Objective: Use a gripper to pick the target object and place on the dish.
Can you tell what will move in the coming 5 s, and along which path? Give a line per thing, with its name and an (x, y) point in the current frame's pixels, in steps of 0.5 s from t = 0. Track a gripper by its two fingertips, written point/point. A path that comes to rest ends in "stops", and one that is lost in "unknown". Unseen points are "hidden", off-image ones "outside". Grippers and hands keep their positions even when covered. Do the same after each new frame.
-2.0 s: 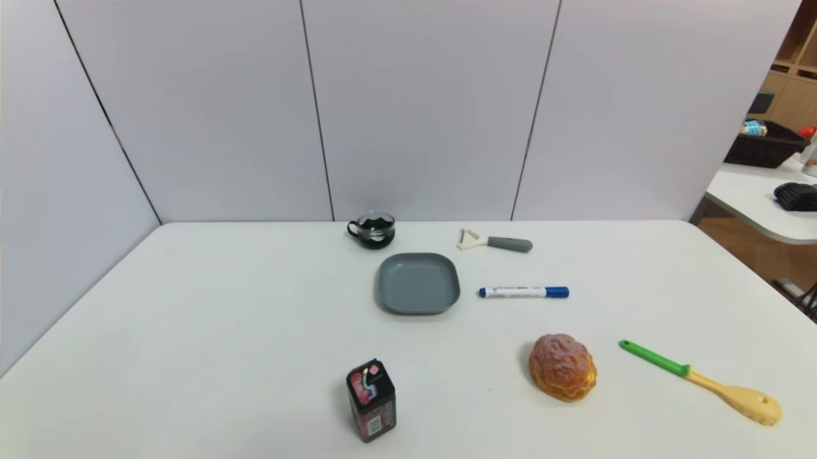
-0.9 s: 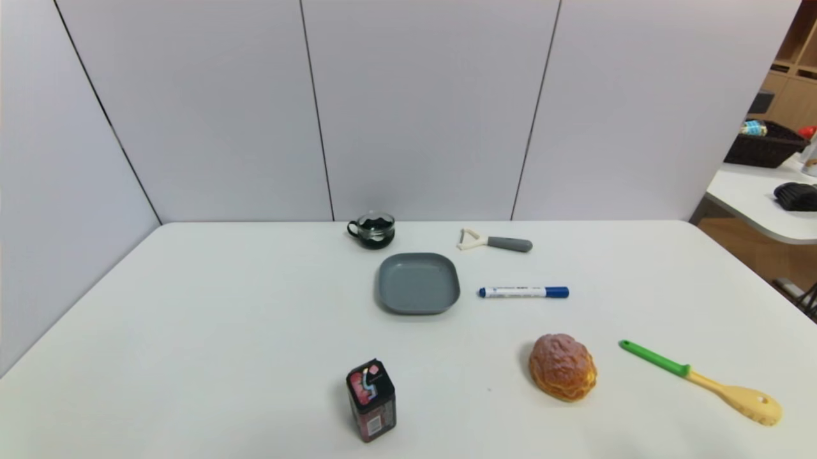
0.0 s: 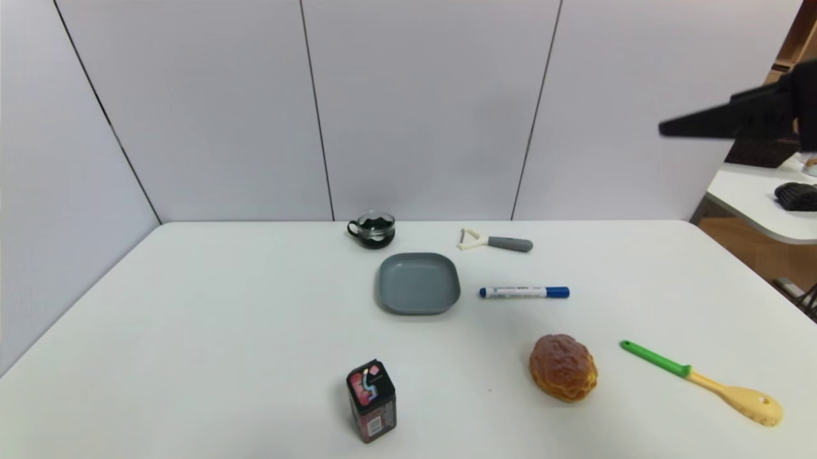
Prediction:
round brown bread bun: (563, 367) (563, 367) (563, 367) (563, 367) (563, 367) (563, 367) (563, 367) (563, 367) (563, 369) (564, 361) (556, 307)
robot's right gripper: (674, 97)/(753, 69) (641, 312)/(687, 265) (594, 331)/(639, 291) (565, 350)/(610, 315) (559, 379)/(604, 344) (544, 388)/(588, 353) (542, 391)/(584, 355) (544, 393)/(586, 356) (550, 389)/(577, 365) (554, 382)/(572, 366) (551, 322)/(568, 306)

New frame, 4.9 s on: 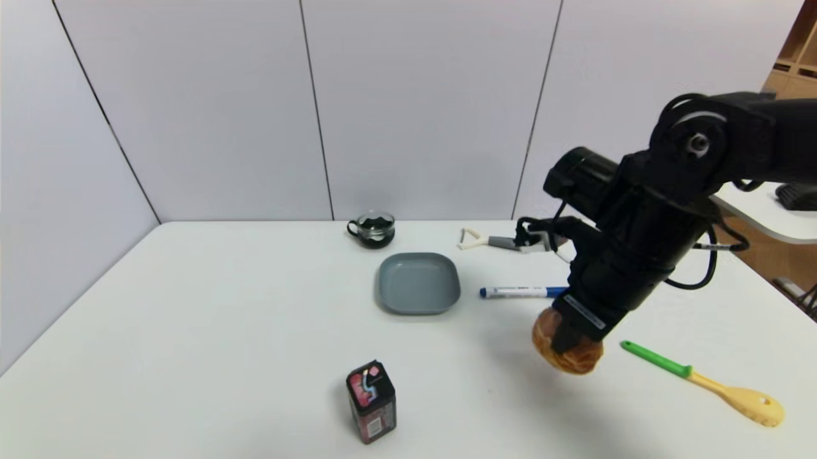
round brown bread bun: (568, 339) (523, 245) (474, 258) (431, 269) (422, 273) (421, 274) (421, 273) stops
robot's right gripper: (559, 353)/(576, 336) (507, 242)/(524, 228) (448, 244)/(465, 230) (424, 284)/(439, 269) (414, 285)/(428, 271) (413, 283)/(427, 269) (409, 288)/(431, 266) (405, 287)/(437, 256) (408, 258)/(445, 225) (470, 172)/(520, 139) (648, 98)/(728, 69)

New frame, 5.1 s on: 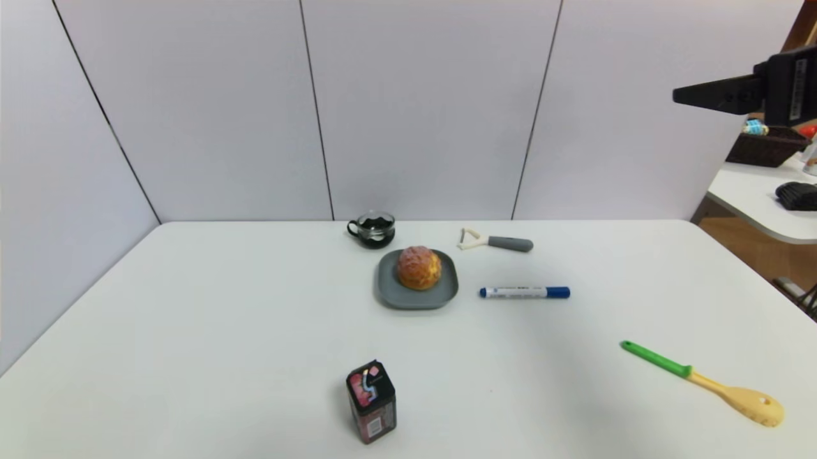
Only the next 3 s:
robot's right gripper: (682, 96)/(766, 67) (803, 141)/outside outside outside outside outside outside

